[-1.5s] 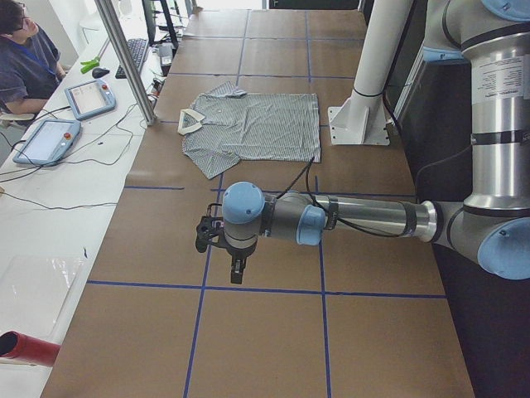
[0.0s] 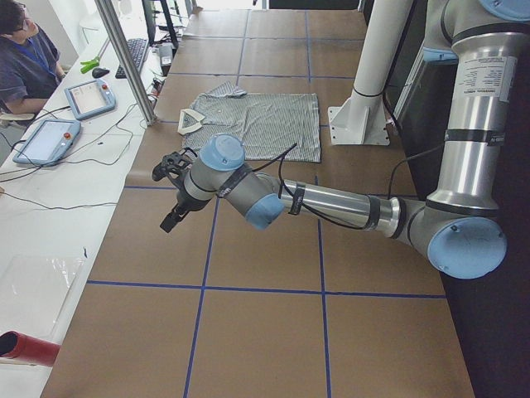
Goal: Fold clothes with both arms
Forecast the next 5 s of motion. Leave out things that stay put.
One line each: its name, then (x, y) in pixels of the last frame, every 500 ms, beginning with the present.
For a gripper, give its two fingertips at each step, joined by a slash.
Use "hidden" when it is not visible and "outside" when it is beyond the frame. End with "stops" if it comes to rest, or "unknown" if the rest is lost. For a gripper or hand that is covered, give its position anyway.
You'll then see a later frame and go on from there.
robot's left gripper: (167, 228)/(188, 207) (163, 218)/(185, 199) stops
robot's right gripper: (254, 8)/(249, 1) (234, 20)/(232, 14) (218, 52)/(219, 46) (215, 74)/(216, 69) (221, 83)/(222, 77) (225, 84)/(225, 78) (226, 86)/(227, 80) (227, 87)/(228, 81) (227, 86)/(227, 85) (227, 82)/(227, 82) (226, 88)/(226, 88)

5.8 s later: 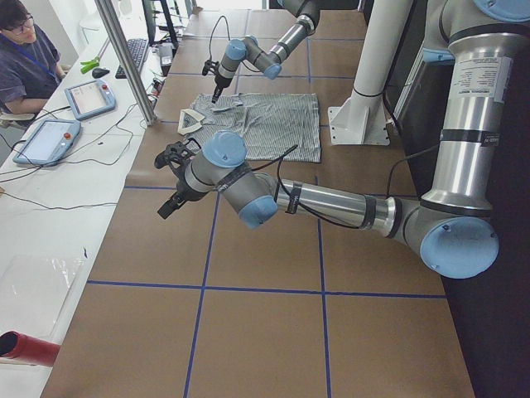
robot's left gripper: (165, 214)/(187, 195) (173, 189)/(194, 173) (183, 173)/(191, 154) (196, 178)/(198, 163) (203, 182)/(204, 170) (205, 181)/(206, 170) (207, 181)/(207, 170) (207, 177)/(207, 174) (208, 175)/(208, 175) (206, 164)/(206, 164) (208, 142)/(208, 142)
robot's right gripper: (215, 104)/(215, 102) (207, 84)/(209, 75) (213, 49)/(213, 41) (216, 43)/(215, 35) stops

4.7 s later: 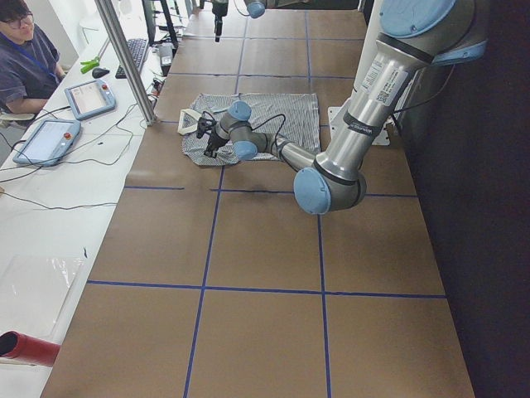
robot's left gripper: (206, 155)/(206, 155) (208, 137)/(208, 137) (207, 135)/(207, 133) (216, 129)/(218, 116) (243, 126)/(246, 108) (273, 143)/(276, 125) (309, 151)/(308, 138) (315, 155)/(314, 143) (315, 159)/(314, 147) (316, 161)/(315, 150) (317, 163)/(316, 152)
robot's right gripper: (218, 44)/(217, 36) (218, 44)/(217, 36) (218, 45)/(218, 37) (220, 49)/(220, 41) (246, 70)/(248, 63) (285, 80)/(287, 73) (298, 85)/(300, 78) stops

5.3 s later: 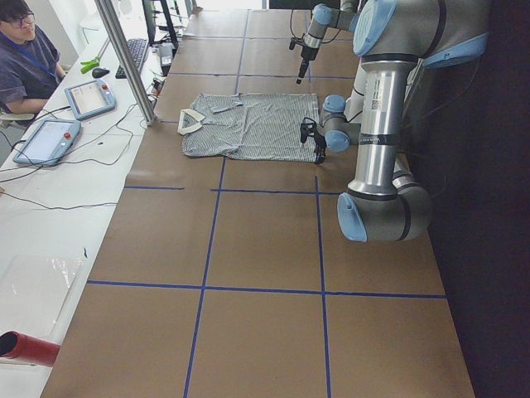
robot's left gripper: (317, 164)/(316, 153) (317, 161)/(317, 154) (317, 156)/(317, 156) (317, 153)/(317, 153) (317, 151)/(317, 151) (317, 150)/(317, 150) (317, 150)/(317, 150) (317, 150)/(317, 150) (317, 150)/(317, 150) (319, 141)/(319, 141) (325, 106)/(325, 105)
robot's right gripper: (299, 84)/(300, 77) (299, 84)/(300, 77) (299, 85)/(301, 78) (304, 93)/(306, 86) (309, 97)/(310, 90) (312, 97)/(313, 90) (314, 98)/(315, 92) (315, 99)/(316, 94) (316, 97)/(316, 97) (315, 91)/(315, 91) (321, 61)/(321, 61)

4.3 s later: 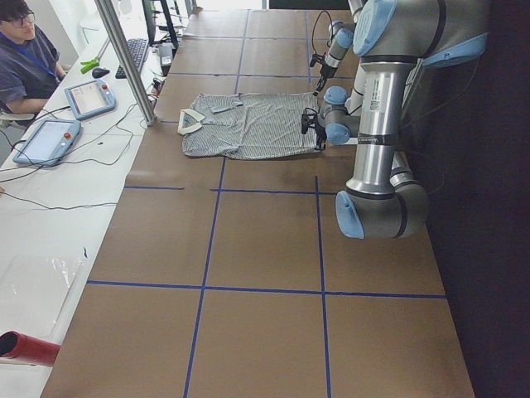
striped polo shirt: (252, 126) (251, 125) (251, 124) (248, 124) (242, 125) (237, 125) stops
robot's left gripper: (317, 149)/(317, 149) (325, 120)/(325, 119) (315, 99)/(315, 99) (270, 107)/(270, 106) (231, 117)/(231, 117) (207, 136)/(207, 135) (202, 150)/(202, 149) (213, 150)/(217, 140) (247, 153)/(250, 138) (258, 160)/(259, 150) (262, 158)/(263, 150)
robot's right gripper: (315, 96)/(315, 96) (319, 74)/(319, 74) (316, 52)/(316, 52) (284, 48)/(284, 48) (246, 64)/(246, 63) (219, 87)/(219, 86) (216, 92)/(217, 91) (218, 90)/(221, 84) (222, 86)/(226, 77) stops

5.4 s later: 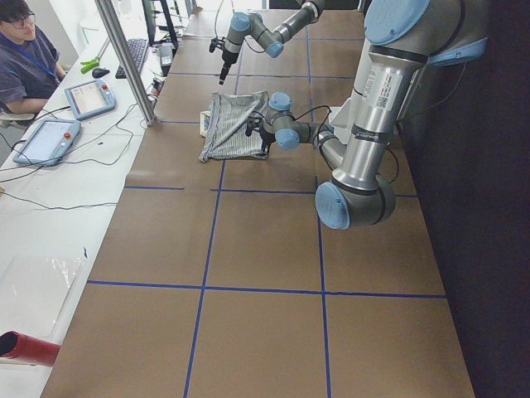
striped polo shirt: (235, 127) (229, 134) (223, 141) (216, 146) (208, 150) (206, 150) (206, 150) (206, 150) (207, 149) (212, 146) (216, 143)
robot's left gripper: (263, 155)/(263, 153) (257, 157)/(257, 157) (219, 175)/(219, 175) (169, 175)/(169, 175) (162, 178)/(168, 170) (167, 175)/(178, 161) (168, 174)/(179, 161) stops
robot's right gripper: (222, 86)/(226, 77) (222, 86)/(226, 77) (222, 86)/(226, 77) (222, 86)/(226, 77) (222, 90)/(226, 81) (213, 104)/(218, 97) (212, 117)/(217, 111) (214, 122)/(218, 116) (213, 123)/(217, 117) (214, 120)/(215, 120) (224, 115)/(224, 114)

